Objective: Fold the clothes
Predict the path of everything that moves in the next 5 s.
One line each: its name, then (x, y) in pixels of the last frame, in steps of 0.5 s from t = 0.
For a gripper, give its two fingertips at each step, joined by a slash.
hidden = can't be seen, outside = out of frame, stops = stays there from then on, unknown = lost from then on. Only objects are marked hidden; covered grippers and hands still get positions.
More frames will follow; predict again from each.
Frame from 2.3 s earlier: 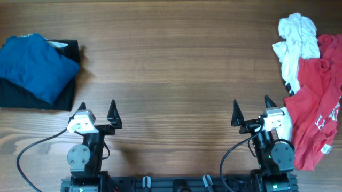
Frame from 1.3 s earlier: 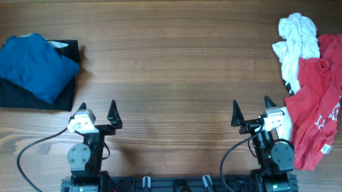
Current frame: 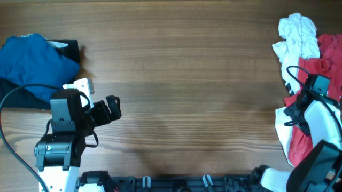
red printed t-shirt: (318, 104) (319, 102) (266, 75) (235, 84) (230, 86) (208, 78) (179, 66) stops
crumpled white garment: (294, 80) (294, 80) (293, 88) (291, 91) (290, 91) (283, 93) (273, 96) (273, 94) (292, 91) (302, 92) (304, 93)
robot's left gripper: (91, 107)/(118, 100) (91, 107)/(118, 100) (91, 104)/(118, 98) (92, 98)/(119, 93) (156, 82)/(178, 83) (145, 42)/(145, 42) (135, 84)/(156, 80) (137, 94)/(159, 90) (137, 95)/(159, 90) (136, 91)/(158, 87) (135, 92)/(158, 88)
robot's right gripper: (295, 116)/(309, 129) (302, 126)/(302, 126) (241, 75)/(241, 75) (188, 68)/(209, 62) (256, 78)/(285, 91) (257, 80)/(287, 92) (251, 84)/(279, 94) (256, 91)/(256, 91) (305, 92)/(305, 92) (242, 62)/(249, 64) (216, 70)/(223, 71)

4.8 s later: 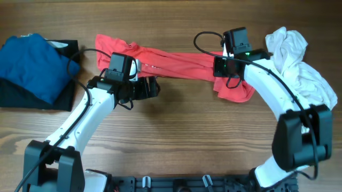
red printed t-shirt: (179, 66) (182, 67) (195, 79) (194, 78) (193, 78) (193, 78) (191, 80) (189, 83) stops
robot's left gripper: (135, 92)/(158, 88) (135, 92)/(158, 88) (143, 66)/(162, 62) (147, 69)/(161, 69) (153, 63)/(154, 63) (150, 67)/(162, 67) (148, 60)/(148, 60) (111, 75)/(111, 75) stops
robot's right gripper: (216, 69)/(225, 70) (234, 84)/(234, 84) (240, 106)/(241, 106) (239, 101)/(239, 101) (239, 100)/(239, 100) (239, 100)/(239, 100) (239, 100)/(239, 100) (226, 99)/(236, 97) (222, 104)/(229, 102) (220, 108)/(227, 106) (220, 106)/(227, 104)

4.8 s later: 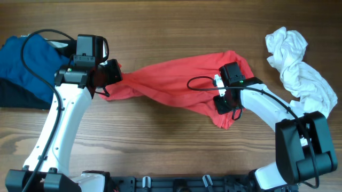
red printed t-shirt: (187, 84) (187, 84) (187, 84) (181, 84) (166, 85) (176, 90) (120, 13) (119, 38) (121, 72) (102, 80) (99, 80)
robot's left gripper: (111, 73)/(111, 73) (111, 73)/(111, 73) (111, 73)/(111, 73) (111, 71)/(111, 71) (61, 76)/(61, 76) (99, 13)/(99, 13) (83, 18)/(83, 18) (110, 68)/(110, 68) (101, 82)/(101, 82) (23, 78)/(23, 78) (20, 73)/(20, 73)
robot's right gripper: (220, 108)/(227, 106) (220, 106)/(227, 104) (222, 103)/(228, 102) (232, 92)/(233, 92) outside (260, 17)/(260, 17) (307, 11)/(307, 11) (229, 42)/(232, 41) (168, 82)/(180, 76) (148, 81)/(159, 71) (138, 99)/(146, 88)

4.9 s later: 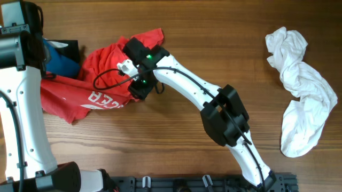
red printed t-shirt: (99, 80) (99, 80) (118, 75) (142, 74) (167, 66) (159, 28) (143, 49) (140, 49) (142, 50) (162, 55) (178, 71)
robot's left gripper: (20, 73)/(20, 73) (20, 73)/(20, 73) (23, 71)/(23, 71) (59, 63)/(59, 63) (86, 6)/(86, 6) (94, 26)/(94, 26) (97, 83)/(97, 83) (90, 77)/(90, 77) (90, 76)/(90, 76) (104, 78)/(104, 78) (149, 113)/(166, 113)
robot's right gripper: (136, 97)/(144, 85) (133, 101)/(136, 97) (158, 79)/(158, 79) (249, 42)/(249, 42) (260, 1)/(261, 1) (291, 15)/(291, 15) (209, 40)/(219, 37) (174, 49)/(188, 42) (180, 49)/(180, 49) (245, 63)/(245, 63) (276, 70)/(276, 70)

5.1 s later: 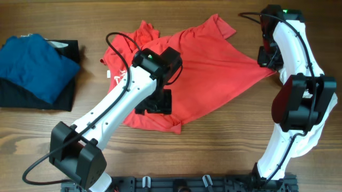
red printed t-shirt: (181, 75) (181, 75) (181, 75) (181, 75) (183, 74) (190, 89) (196, 64) (210, 28) (207, 38) (206, 40) (203, 46)
robot's left gripper: (146, 113)/(164, 114) (126, 106)/(139, 106) (132, 111)/(139, 112) (136, 116)/(136, 116) (114, 70)/(114, 70) (58, 67)/(58, 67) outside (84, 23)/(84, 23) (137, 52)/(149, 50) (151, 63)/(163, 59) (153, 69)/(153, 69)
robot's right gripper: (276, 70)/(276, 70) (274, 70)/(274, 70) (274, 69)/(274, 69) (273, 69)/(273, 69) (291, 52)/(291, 52) outside outside (294, 12)/(294, 12) (288, 25)/(288, 26) stops

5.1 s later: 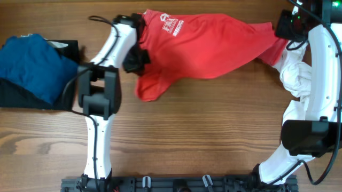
red printed t-shirt: (202, 48) (192, 63) (188, 77) (181, 78) (185, 72) (186, 69) (186, 69) (186, 69) (186, 69) (188, 72) (190, 75)
robot's left gripper: (138, 74)/(138, 74) (112, 92)/(112, 92) (108, 121)/(108, 121) (92, 106)/(92, 106) (92, 83)/(92, 83) (101, 78)/(101, 78) (94, 84)/(103, 78) (107, 93)/(115, 89) (106, 97)/(115, 92) (103, 116)/(112, 111) (101, 93)/(114, 86)
robot's right gripper: (287, 35)/(287, 35) (270, 82)/(270, 82) (263, 106)/(263, 106) (277, 93)/(277, 93) (275, 75)/(275, 75) (266, 72)/(267, 72) (260, 72)/(271, 76) (247, 87)/(260, 91) (251, 96)/(251, 96) (261, 111)/(261, 111) (262, 111)/(262, 111)

